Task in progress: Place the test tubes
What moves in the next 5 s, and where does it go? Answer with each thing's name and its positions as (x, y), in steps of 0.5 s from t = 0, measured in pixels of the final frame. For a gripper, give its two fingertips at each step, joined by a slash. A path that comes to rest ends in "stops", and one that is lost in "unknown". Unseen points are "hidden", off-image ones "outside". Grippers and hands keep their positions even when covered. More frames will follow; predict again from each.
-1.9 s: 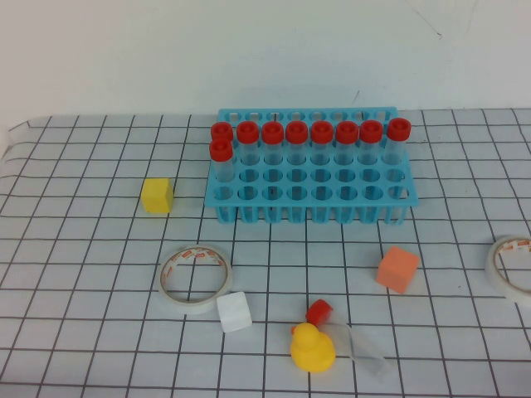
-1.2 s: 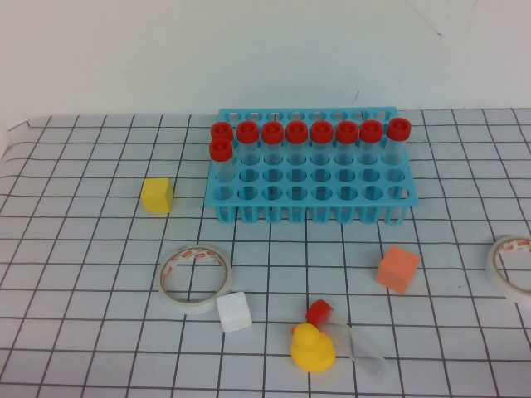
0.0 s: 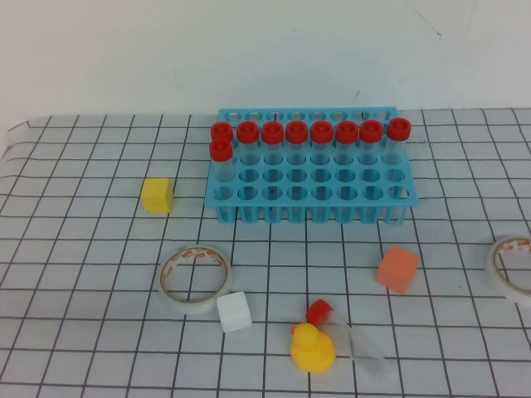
clear test tube with red cap: (346, 337) (346, 337) (346, 337) (346, 338) (343, 328) (314, 271) (202, 243) (90, 215) (74, 279) (73, 283) (84, 265)
yellow rubber duck: (312, 348) (312, 348) (312, 348) (310, 351) (304, 360) stops
robot's left gripper: outside outside outside outside outside outside (27, 236)/(28, 236) (1, 219)/(47, 226) (22, 220)/(57, 229) (36, 225)/(59, 233) (37, 226)/(63, 238)
robot's right gripper: outside outside (394, 366)/(394, 366) (349, 371)/(366, 338) (347, 361)/(355, 345) (322, 257)/(333, 242) (197, 188)/(210, 171) (107, 256)/(116, 227) (90, 317)/(95, 286) (89, 325)/(92, 292) (113, 281)/(125, 228)

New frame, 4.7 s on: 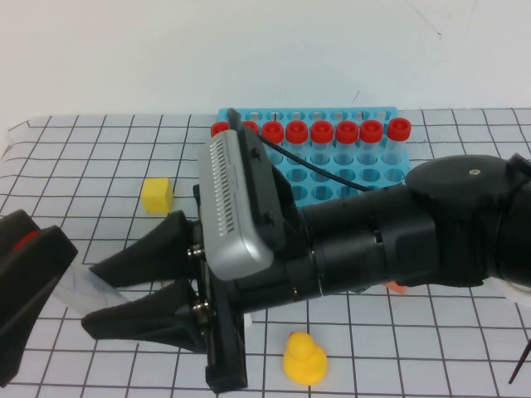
clear test tube with red cap: (75, 283) (90, 254) (78, 261) (96, 249) (168, 175) (232, 146) (247, 148) (248, 149) (248, 158) (248, 167) (248, 170)
robot's left gripper: (37, 226)/(61, 236) (33, 224)/(60, 235) (23, 217)/(49, 227) (22, 207)/(51, 220) (144, 110)/(171, 122) (243, 97)/(261, 107) (254, 114)/(269, 125) (257, 112)/(272, 123) (257, 107)/(273, 117) (258, 116)/(273, 125) (245, 112)/(271, 127)
robot's right gripper: (91, 323)/(96, 282) (115, 280)/(126, 226) (112, 326)/(120, 276) (133, 316)/(144, 248) (281, 338)/(282, 314) (502, 338)/(502, 337) outside outside outside outside outside

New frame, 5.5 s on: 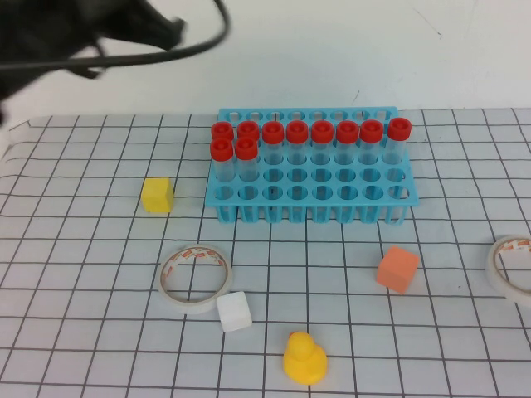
robot's left gripper: outside (5, 120)/(5, 120) outside outside outside outside outside stops

